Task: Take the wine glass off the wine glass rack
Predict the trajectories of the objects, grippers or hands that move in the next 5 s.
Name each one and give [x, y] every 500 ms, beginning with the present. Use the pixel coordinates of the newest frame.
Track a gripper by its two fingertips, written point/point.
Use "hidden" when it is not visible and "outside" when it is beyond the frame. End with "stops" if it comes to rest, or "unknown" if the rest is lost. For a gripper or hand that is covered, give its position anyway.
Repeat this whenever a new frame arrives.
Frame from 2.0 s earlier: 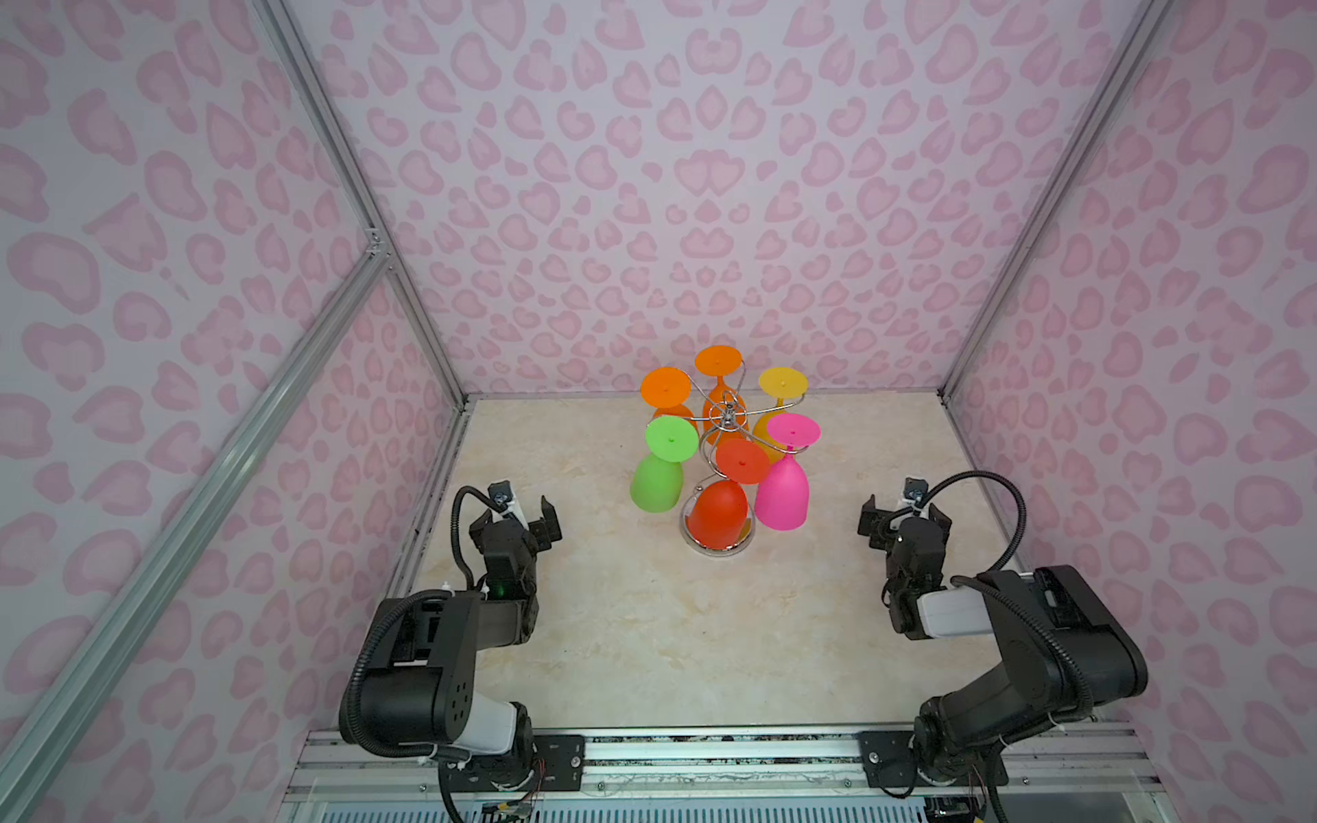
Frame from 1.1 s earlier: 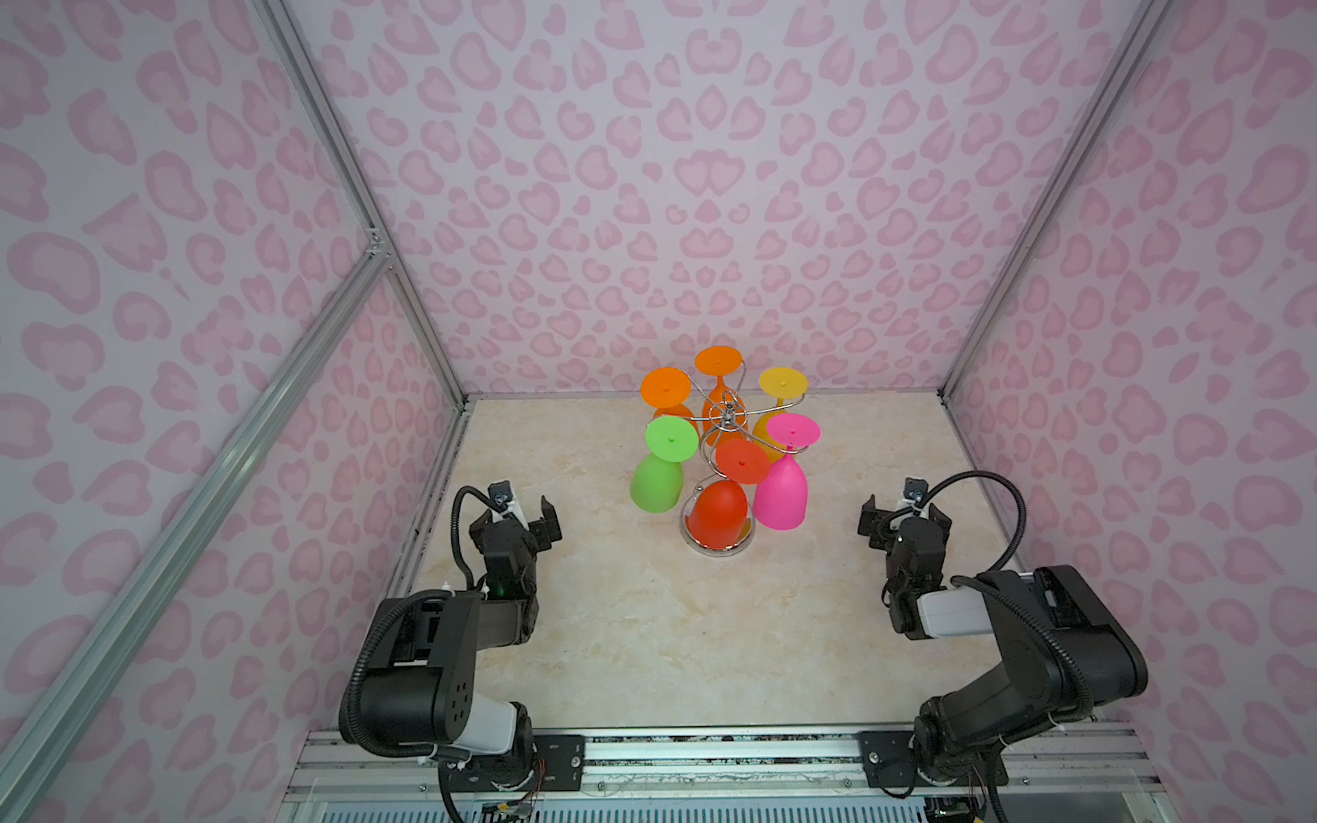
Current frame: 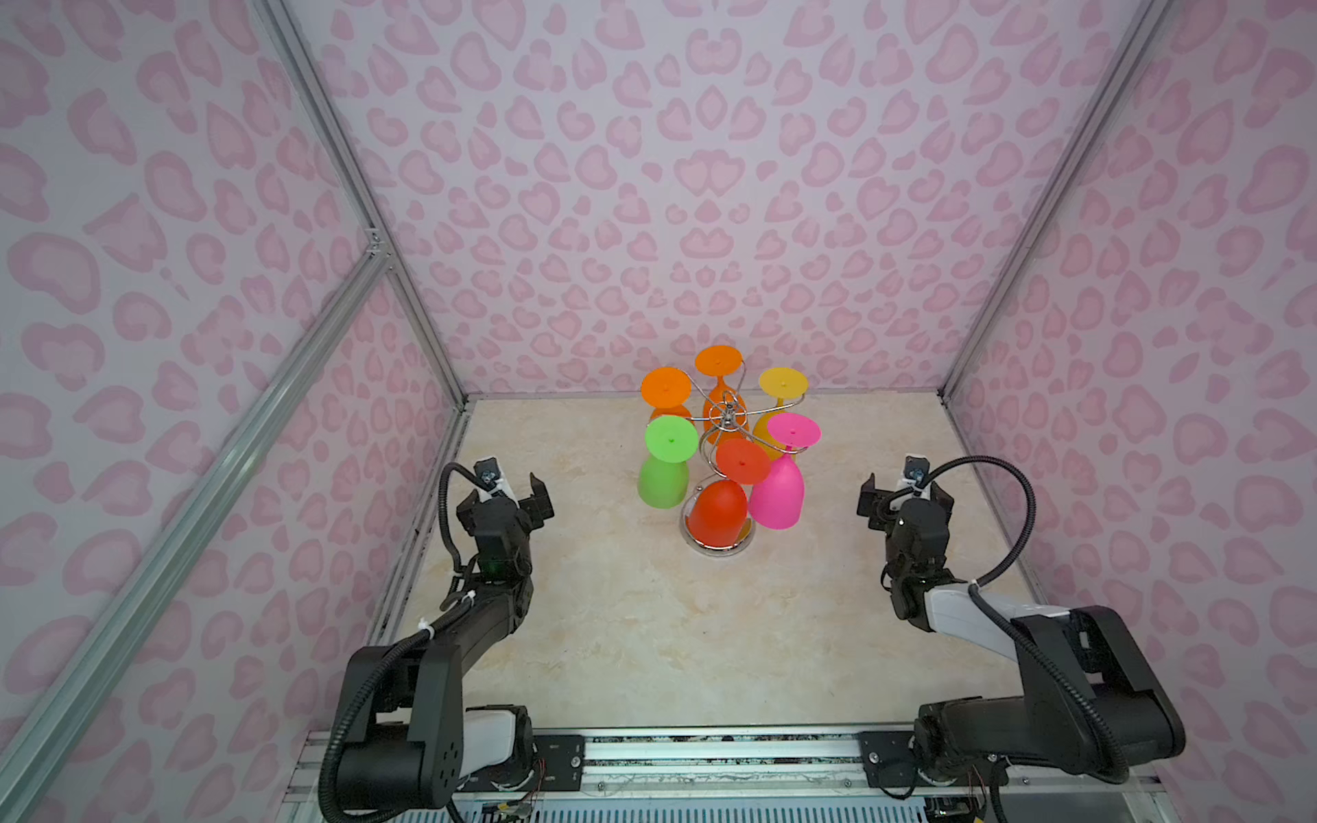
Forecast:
robot's left gripper: [479, 491]/[532, 476] [498, 446]/[552, 430] [535, 442]/[582, 433] [548, 443]/[592, 437] stops
robot's right gripper: [874, 477]/[929, 485] [884, 371]/[939, 385] [844, 347]/[860, 365] [813, 359]/[819, 373] [802, 365]/[808, 376] [795, 370]/[799, 377] [793, 374]/[796, 379] [794, 372]/[797, 377] [794, 374]/[795, 374] [808, 368]/[809, 369] [817, 373]/[818, 374]

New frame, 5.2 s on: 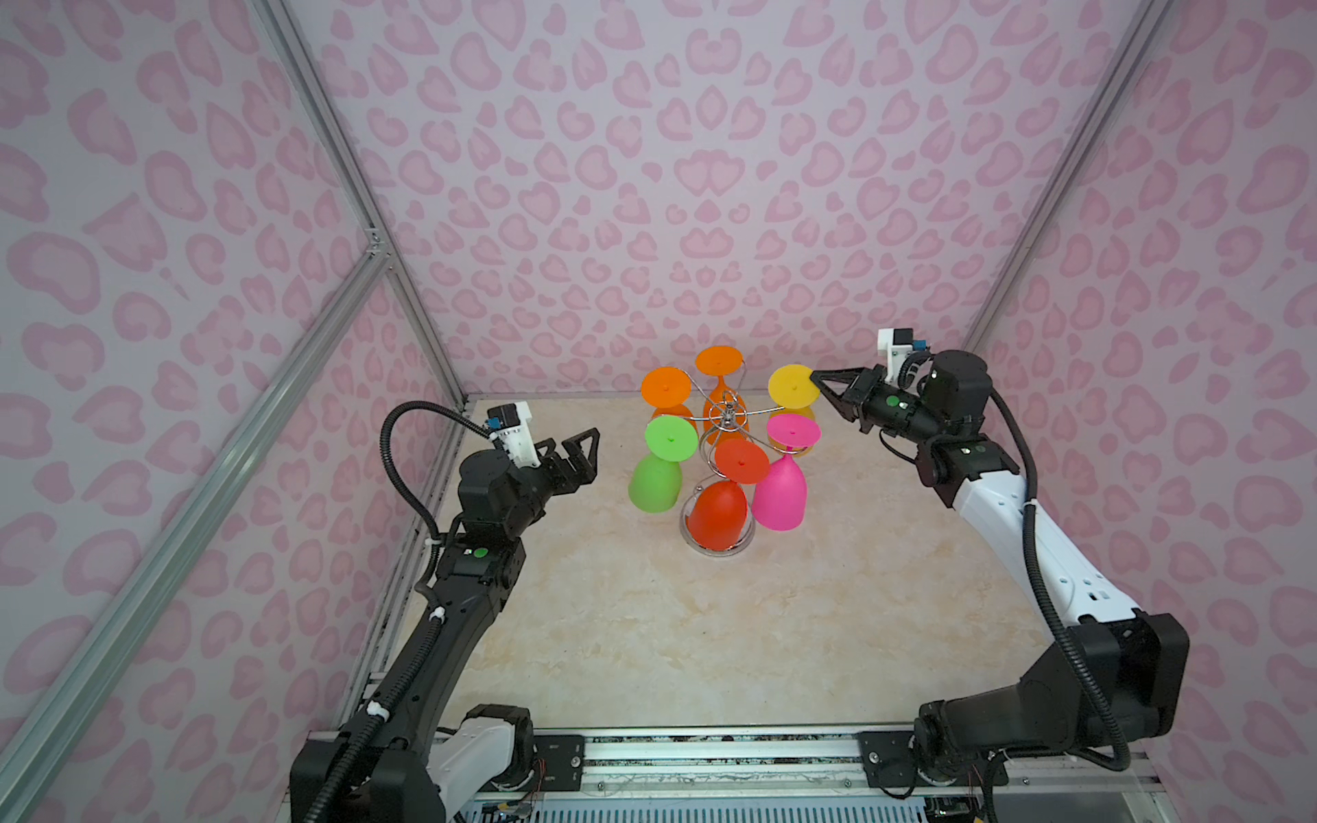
yellow wine glass: [792, 411] [774, 414] [765, 398] [820, 372] [858, 330] [821, 301] [754, 317] [728, 330] [717, 337] [714, 346] [740, 379]
robot's left gripper: [554, 441]/[596, 432] [555, 441]/[597, 433] [555, 443]/[597, 434] [552, 441]/[594, 433] [557, 394]/[596, 394] [642, 334]/[642, 345] [677, 330]/[663, 339] [678, 337]/[667, 346] [673, 343]/[667, 347] [666, 347]/[664, 349] [704, 394]/[703, 396]
robot's right gripper: [812, 375]/[812, 376] [795, 375]/[795, 376] [785, 359]/[786, 359] [840, 336]/[840, 336] [921, 301]/[921, 302] [898, 286]/[897, 286] [846, 307]/[845, 307] [814, 317]/[813, 317] [803, 317]/[802, 317] [831, 309]/[802, 313] [904, 316]/[880, 322]

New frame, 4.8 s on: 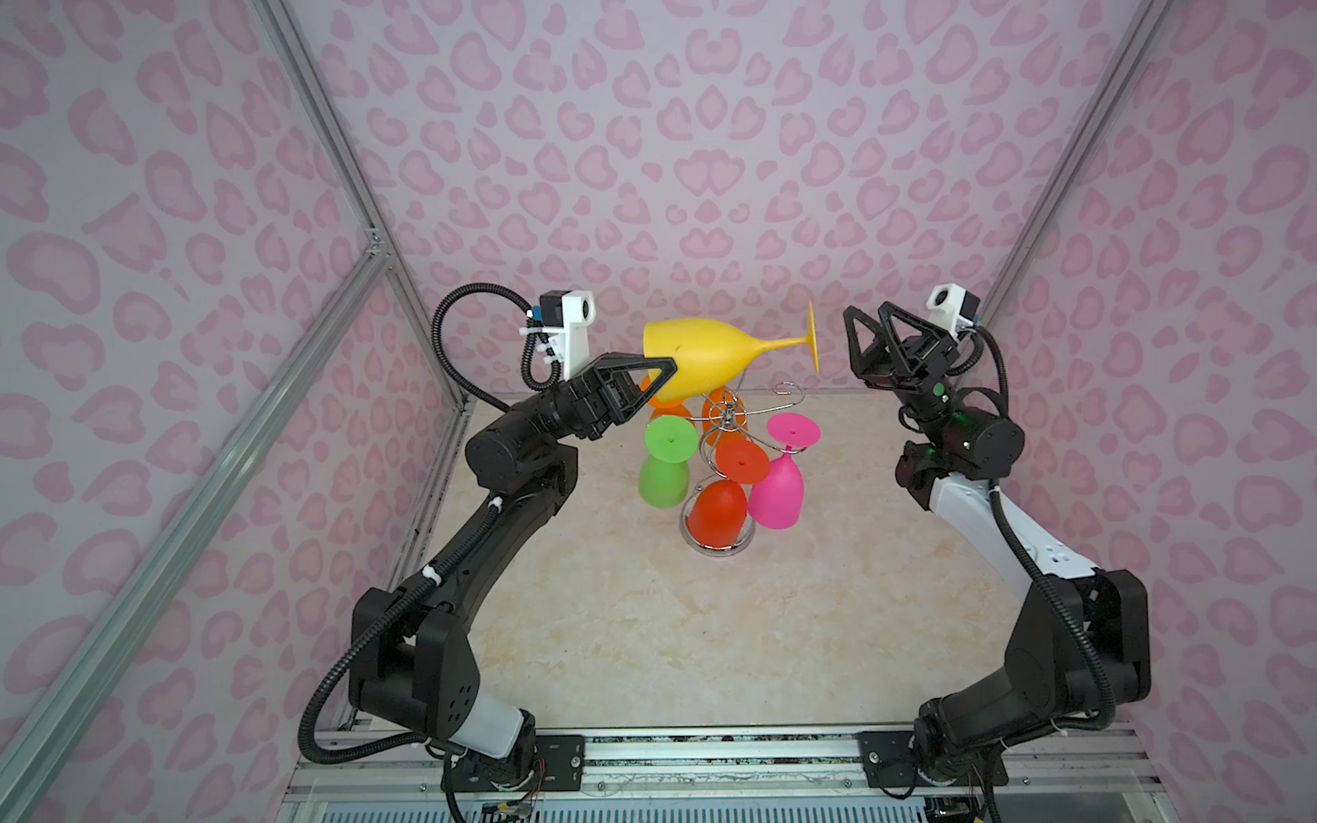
yellow wine glass: [718, 354] [774, 416] [782, 545] [752, 584] [738, 595] stops
robot's left gripper: [676, 364]/[675, 366] [739, 429]/[739, 431] [771, 557]/[772, 560] [762, 600]/[762, 603] [754, 612]/[755, 614] [750, 611]/[755, 623] [754, 578]/[765, 605] [684, 486]/[716, 537] [558, 430]/[610, 443] stops
robot's right gripper: [883, 306]/[849, 310] [891, 347]/[894, 357] [895, 405]/[909, 421] [894, 414]/[908, 431] [894, 419]/[908, 437] [893, 418]/[906, 437] [893, 415]/[905, 433] [848, 408]/[855, 422] [814, 416]/[817, 424] [807, 420]/[809, 425] [805, 418]/[806, 419]

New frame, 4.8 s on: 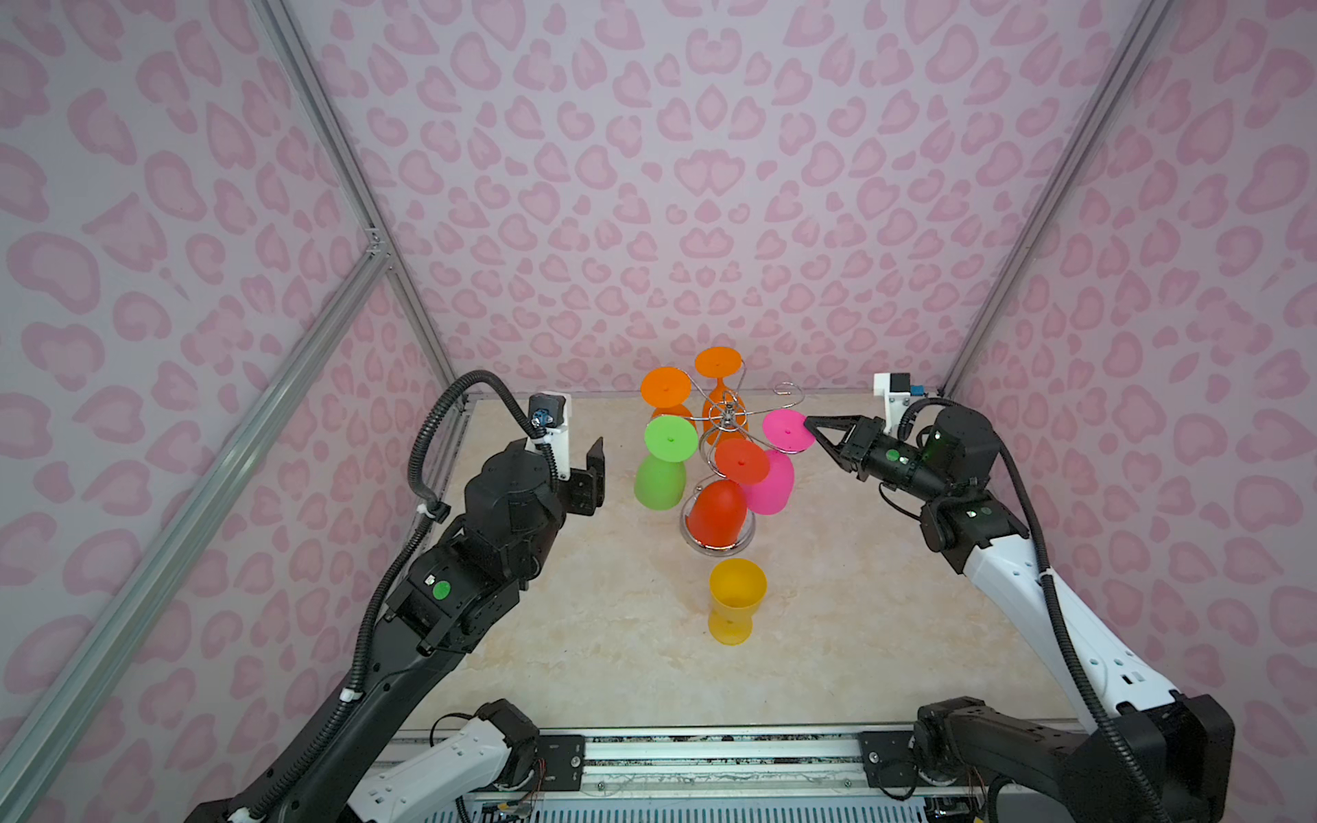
pink wine glass: [774, 465] [780, 456] [786, 446] [790, 450] [792, 456] [783, 461] [779, 453] [781, 450] [795, 447] [869, 435] [909, 389]
robot's left gripper: [550, 432]/[600, 440] [551, 433]/[601, 441] [551, 433]/[601, 441] [553, 435]/[601, 443] [555, 437]/[603, 446] [559, 439]/[606, 447] [560, 441]/[606, 450] [559, 443]/[605, 451] [560, 446]/[605, 455] [560, 447]/[606, 456] [588, 429]/[630, 439]
robot's right gripper: [805, 422]/[806, 424] [804, 413]/[804, 413] [810, 406]/[810, 407] [817, 410]/[817, 410] [819, 418]/[819, 418] [807, 422]/[807, 422] [798, 409]/[798, 409] [785, 408]/[785, 408] [795, 403]/[796, 404] [870, 397]/[871, 398] [961, 371]/[960, 371]

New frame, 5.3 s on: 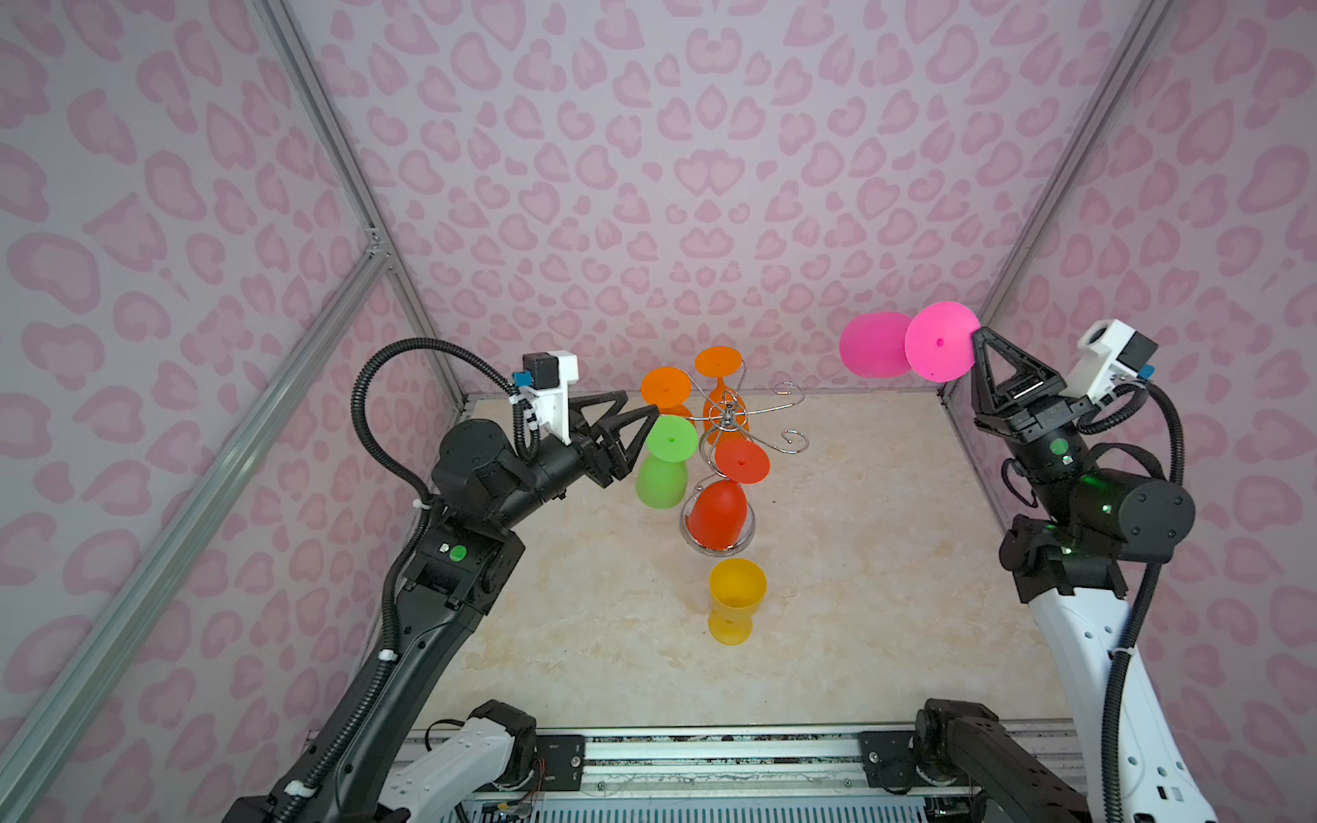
pink wine glass: [901, 344] [792, 335] [773, 347] [757, 359] [745, 364] [746, 374] [793, 431] [813, 502] [819, 575] [804, 591] [801, 591]
robot's left gripper: [627, 396]/[657, 410] [692, 384]/[691, 409] [697, 373]/[694, 393] [700, 366]/[697, 384] [696, 368]/[693, 373] [690, 377]/[690, 378] [732, 442]/[732, 444] [811, 547]/[812, 550] [828, 599]/[829, 602] [820, 613]/[820, 616] [815, 613]/[816, 615]
robot's right gripper: [977, 331]/[977, 331] [895, 325]/[894, 324] [875, 336]/[873, 336] [856, 347]/[855, 346] [847, 347]/[846, 347] [875, 339]/[841, 341] [926, 348]/[930, 362] [974, 438]/[988, 465] [983, 450]/[994, 478] stops

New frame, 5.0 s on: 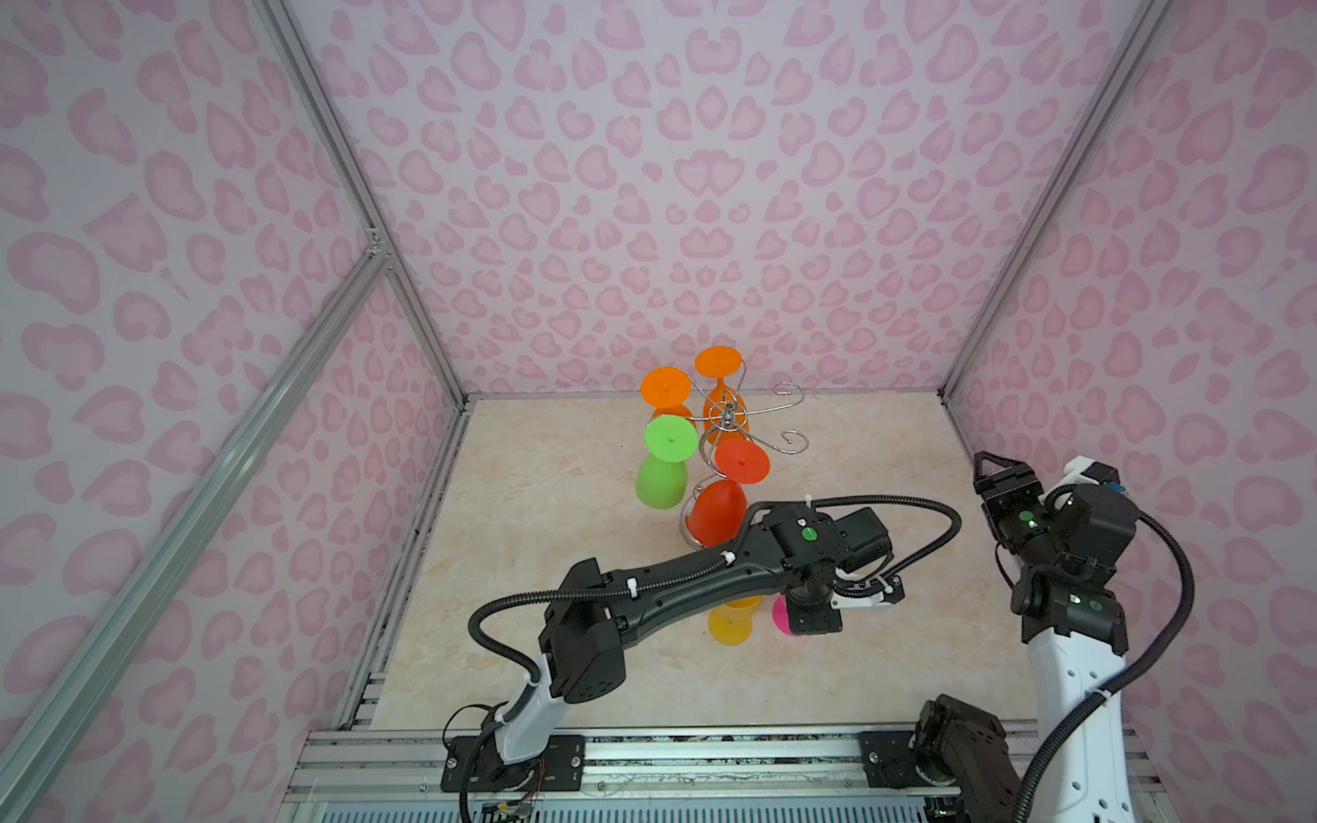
robot's left gripper: [815, 612]/[815, 615] [821, 582]/[828, 620] [804, 494]/[824, 535] [683, 426]/[703, 429] [620, 409]/[644, 411] [612, 412]/[636, 413] stops
robot's right gripper: [979, 454]/[989, 482] [978, 455]/[987, 482] [971, 455]/[978, 483] [905, 441]/[913, 460] [792, 461]/[799, 471] [766, 445]/[769, 453] [761, 448]/[762, 454] [759, 451]/[760, 453] [755, 449]/[755, 449] stops

